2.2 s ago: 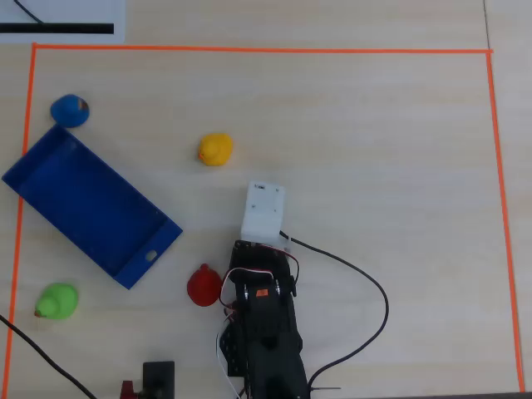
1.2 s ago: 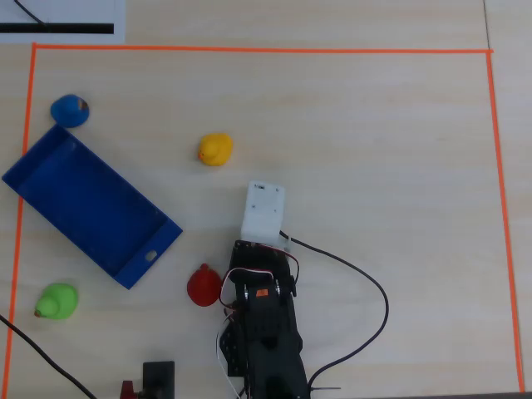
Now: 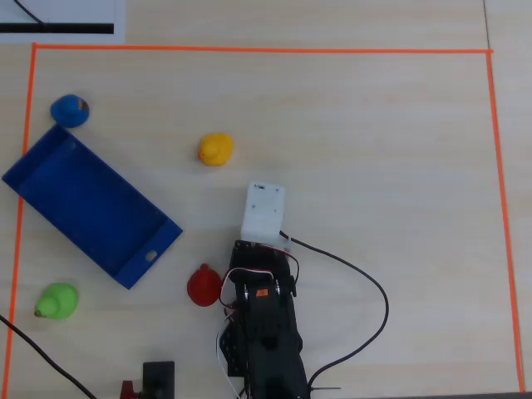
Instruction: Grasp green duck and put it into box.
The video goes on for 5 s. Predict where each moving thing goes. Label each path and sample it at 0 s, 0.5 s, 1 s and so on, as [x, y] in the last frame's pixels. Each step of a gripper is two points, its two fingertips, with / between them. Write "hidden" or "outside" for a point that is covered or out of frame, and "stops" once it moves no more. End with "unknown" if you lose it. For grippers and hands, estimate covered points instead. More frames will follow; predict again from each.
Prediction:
gripper: [255, 246]/[254, 246] [255, 246]/[254, 246] [259, 245]/[253, 244] [257, 245]/[233, 240] [194, 222]/[153, 222] [135, 231]/[91, 249] [120, 215]/[83, 244] [84, 273]/[56, 310] [42, 293]/[12, 332] [36, 271]/[3, 307] [63, 268]/[32, 301]

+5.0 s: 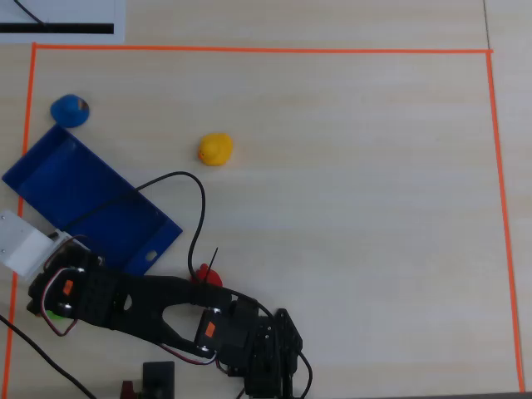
green rubber duck: [57, 301] hidden hidden hidden hidden [57, 301] [57, 300] [49, 286] [39, 243] [50, 194] [66, 176]
gripper: [63, 268]/[32, 301] [70, 275]/[39, 307] [63, 286]/[29, 318] [58, 289]/[23, 320] [56, 292]/[21, 323] [60, 296]/[25, 327] [50, 295]/[40, 303] [53, 296]/[48, 300] [19, 241]/[13, 244] [52, 178]/[47, 180] [61, 162]/[51, 165]

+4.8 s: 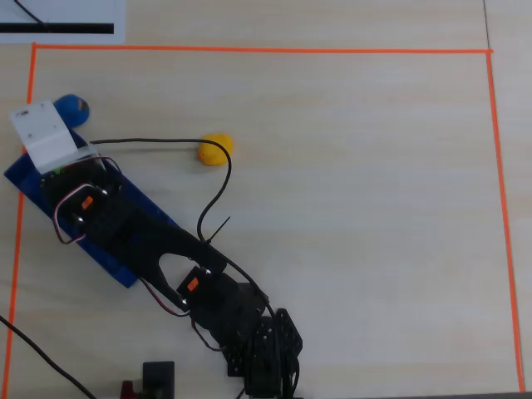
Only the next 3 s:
gripper: [62, 169]/[57, 171] [67, 158]/[30, 168] [84, 101]/[84, 101] [171, 134]/[171, 134] [233, 180]/[233, 180] [247, 215]/[247, 215] [257, 245]/[252, 244]

